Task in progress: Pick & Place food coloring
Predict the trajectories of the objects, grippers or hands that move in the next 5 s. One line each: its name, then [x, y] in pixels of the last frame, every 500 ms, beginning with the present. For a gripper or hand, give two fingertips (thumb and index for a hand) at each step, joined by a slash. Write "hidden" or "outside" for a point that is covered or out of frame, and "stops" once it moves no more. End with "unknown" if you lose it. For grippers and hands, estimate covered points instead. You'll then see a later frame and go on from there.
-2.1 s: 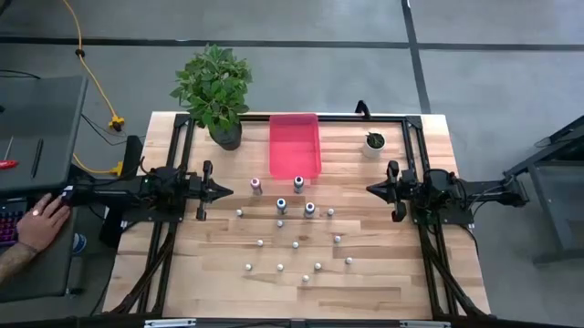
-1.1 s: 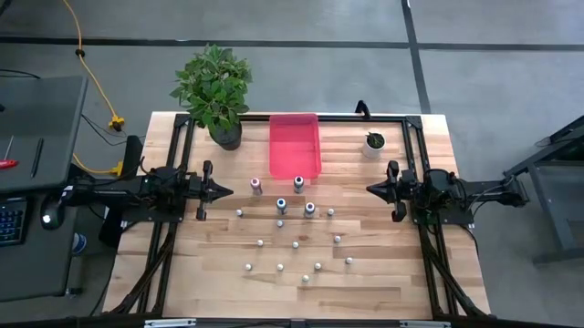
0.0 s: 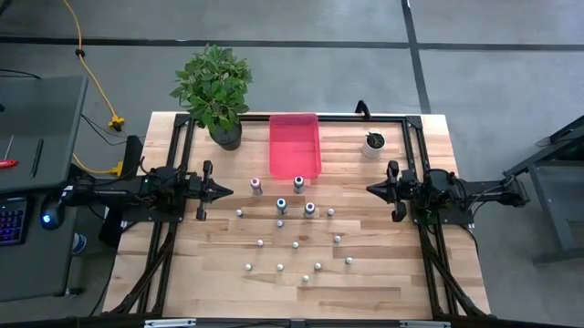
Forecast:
robot's right gripper: [366, 189]/[366, 189] [366, 189]/[366, 189] [366, 189]/[366, 189] [366, 189]/[366, 189] [367, 187]/[367, 187] [367, 186]/[367, 186] [367, 188]/[367, 188] [371, 186]/[371, 186] [371, 190]/[371, 190] [369, 219]/[369, 219] [363, 245]/[362, 244]

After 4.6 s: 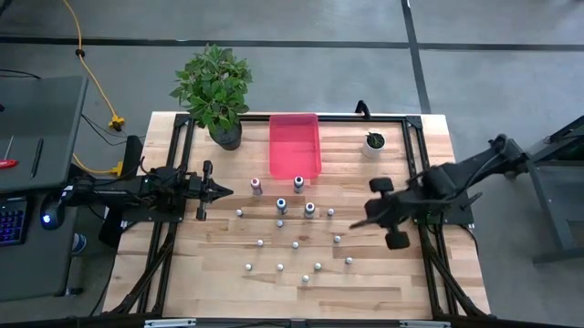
robot's right gripper: [369, 224]/[369, 224] [361, 249]/[361, 247] [353, 259]/[359, 251] [344, 261]/[355, 253] [344, 264]/[356, 256] [345, 264]/[356, 256] [347, 263]/[353, 258] [348, 263]/[352, 260] [349, 262]/[352, 260] [349, 260]/[352, 258] [331, 219]/[333, 217]

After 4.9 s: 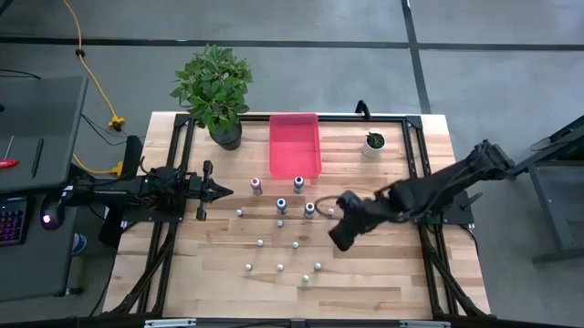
small white-capped food coloring bottle: hidden [309, 163] hidden hidden hidden hidden hidden hidden hidden hidden [312, 129]
hand on the left: outside outside outside [281, 326]/[301, 318] [284, 326]/[293, 314] [288, 317]/[294, 303] [291, 304]/[297, 291] [293, 296]/[299, 284] [295, 291]/[301, 280] stops
robot's right gripper: [334, 231]/[337, 229] [310, 164]/[312, 160] [306, 122]/[308, 119] [300, 122]/[302, 120] [296, 129]/[298, 127] [308, 127]/[310, 125] [310, 131]/[312, 129] [309, 130]/[311, 129] [312, 127]/[314, 126] stops

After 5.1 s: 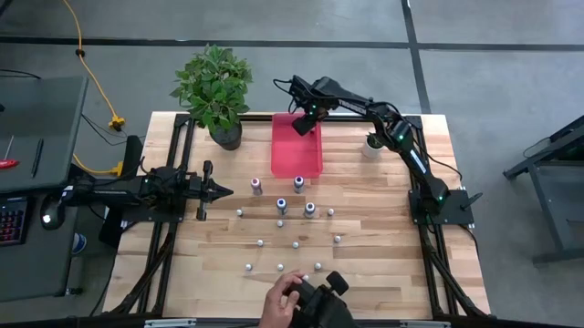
hand on the left: [296, 292]/[301, 281] [294, 318]/[300, 305] outside outside outside outside outside outside outside outside outside
robot's right gripper: [311, 126]/[315, 122] [311, 120]/[314, 115] [319, 155]/[321, 149] [358, 197]/[359, 190] [351, 249]/[349, 242] [331, 258]/[327, 252] [321, 282]/[316, 276] [307, 282]/[302, 277] stops

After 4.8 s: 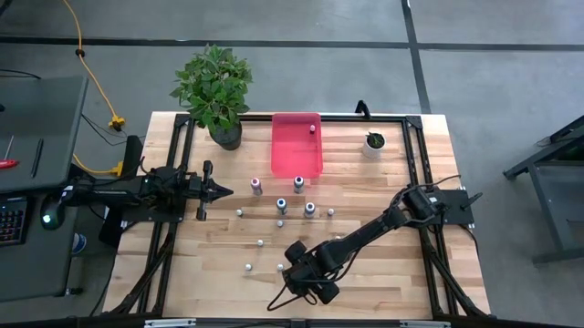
robot's right gripper: [309, 283]/[301, 272] [307, 283]/[301, 275] [307, 280]/[305, 276] [306, 279]/[304, 275] [302, 269]/[300, 265] [298, 228]/[298, 225] [295, 185]/[296, 181] [289, 136]/[291, 133] [299, 125]/[301, 123] stops

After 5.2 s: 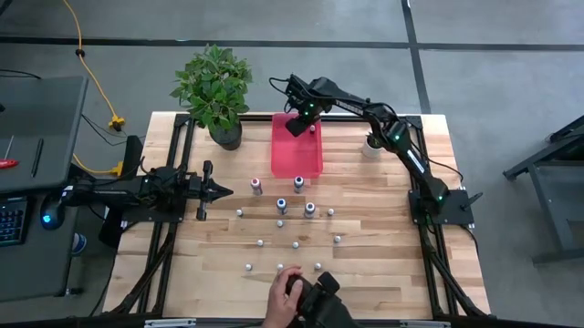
hand on the left: [299, 282]/[301, 272] [300, 279]/[302, 270] [301, 278]/[303, 269] [301, 277]/[303, 268] [302, 277]/[304, 268] [303, 278]/[305, 269] [305, 281]/[306, 272] [322, 312]/[323, 305] outside outside outside
robot's right gripper: [303, 128]/[305, 127] [305, 128]/[307, 126] [306, 128]/[308, 127] [306, 129]/[308, 127] [305, 129]/[307, 127] [304, 130]/[309, 126] [301, 125]/[308, 119] [303, 111]/[309, 103] [302, 140]/[304, 129] [265, 185]/[266, 173] [253, 207]/[255, 197]

